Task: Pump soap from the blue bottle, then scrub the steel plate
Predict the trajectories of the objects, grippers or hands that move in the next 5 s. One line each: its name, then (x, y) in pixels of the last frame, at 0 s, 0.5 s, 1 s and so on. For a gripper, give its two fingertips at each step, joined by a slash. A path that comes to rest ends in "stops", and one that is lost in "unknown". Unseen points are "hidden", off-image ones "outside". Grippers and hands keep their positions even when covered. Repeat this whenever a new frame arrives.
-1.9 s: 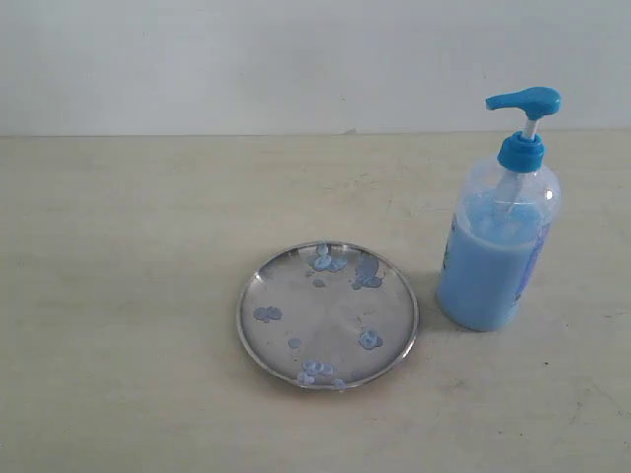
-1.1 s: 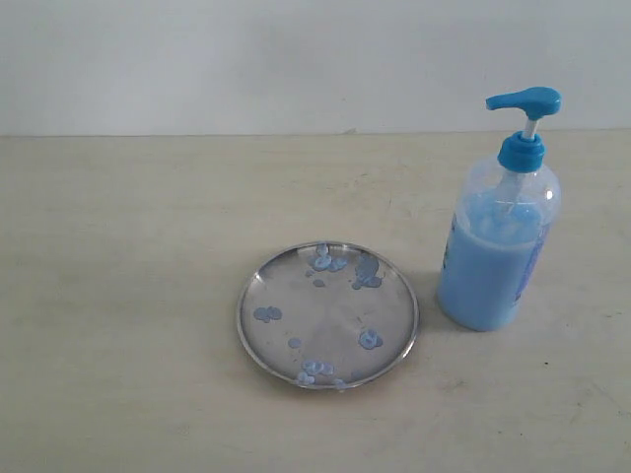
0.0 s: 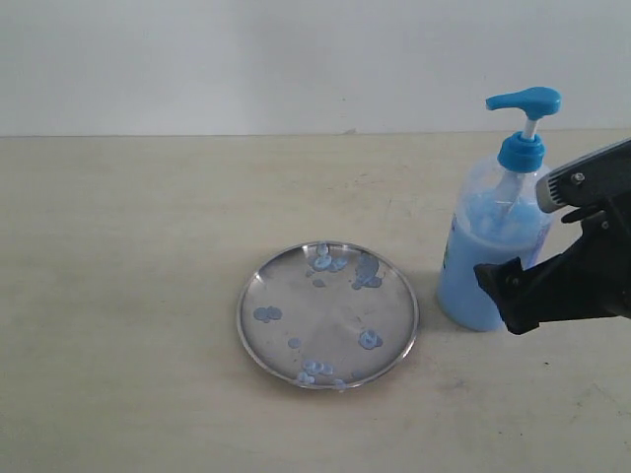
blue soap pump bottle: (499, 225) (499, 225) (499, 225) (495, 223) (473, 217) (451, 210) (440, 205) (444, 203) (444, 202) (443, 202) (439, 203)
robot's left gripper: outside outside outside outside outside outside outside outside outside (115, 72)/(118, 71) (322, 61)/(325, 63)
robot's right gripper: (484, 267)/(579, 223) (482, 255)/(582, 227) (464, 209)/(562, 174) (430, 243)/(513, 210) (436, 222)/(498, 205) (405, 238)/(457, 199) (400, 241)/(450, 201) (401, 241)/(452, 203) (401, 241)/(453, 204) (401, 241)/(453, 204) (397, 245)/(447, 206)

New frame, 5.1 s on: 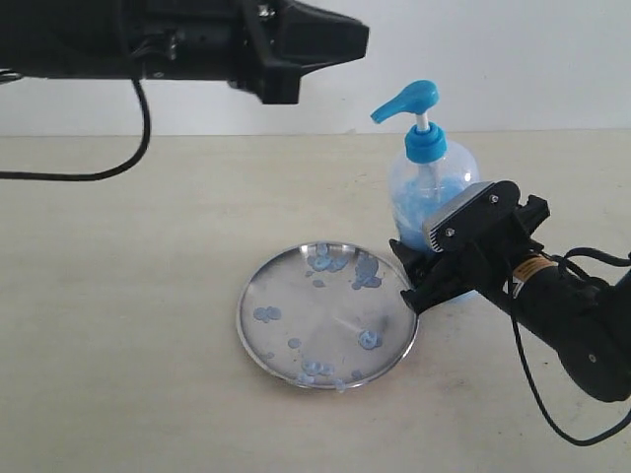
blue soap pump bottle: (438, 203) (437, 203) (436, 203) (438, 203) (440, 203) (442, 203) (447, 203) (454, 204) stops
robot's left gripper: (357, 42)/(360, 44) (446, 70)/(449, 72) (440, 57)/(443, 59) (431, 73)/(433, 76) (444, 97)/(447, 99) (438, 66)/(441, 68) (395, 14)/(398, 17) (164, 28)/(169, 31) outside outside outside
robot's right gripper: (396, 245)/(446, 206) (396, 245)/(445, 206) (395, 246)/(445, 206) (395, 246)/(445, 206) (397, 246)/(446, 207) (398, 248)/(448, 209) (399, 244)/(452, 214) (398, 243)/(452, 215) (394, 258)/(465, 219) (619, 209)/outside outside

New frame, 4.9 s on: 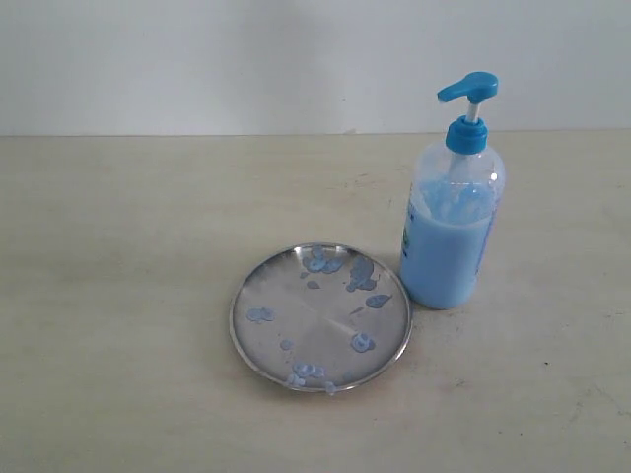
robot's left gripper: outside outside outside outside outside (186, 124)/(190, 124) (277, 240)/(280, 239) (257, 350)/(260, 352) (331, 273)/(334, 275) (295, 270)/(297, 273) (280, 263)/(282, 266)
robot's right gripper: outside (624, 290)/(627, 290) outside outside outside stops

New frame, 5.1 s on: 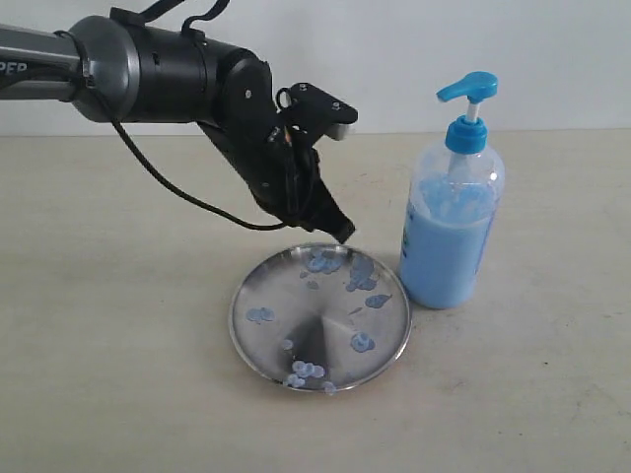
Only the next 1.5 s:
robot's left gripper: (307, 225)/(309, 227) (302, 304)/(302, 307) (289, 318)/(290, 321) (196, 38)/(200, 41)

